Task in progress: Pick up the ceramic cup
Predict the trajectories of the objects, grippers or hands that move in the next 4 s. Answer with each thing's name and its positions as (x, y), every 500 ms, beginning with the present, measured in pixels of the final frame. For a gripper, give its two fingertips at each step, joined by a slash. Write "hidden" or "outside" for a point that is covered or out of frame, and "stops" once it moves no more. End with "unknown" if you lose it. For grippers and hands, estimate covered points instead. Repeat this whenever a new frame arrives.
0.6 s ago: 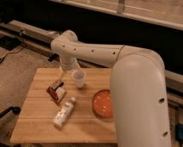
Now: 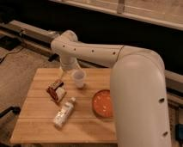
translucent white cup: (79, 78) (79, 78) (79, 78) (79, 78) (79, 78) (79, 78) (79, 78) (74, 75) (71, 73)
robot's right gripper: (80, 74)/(62, 82) (80, 74)/(62, 82) (80, 74)/(62, 82) (80, 74)/(62, 82) (77, 74)/(62, 84) (80, 79)/(65, 88) (77, 83)/(69, 88) (70, 82)/(70, 82) (66, 76)/(65, 77)

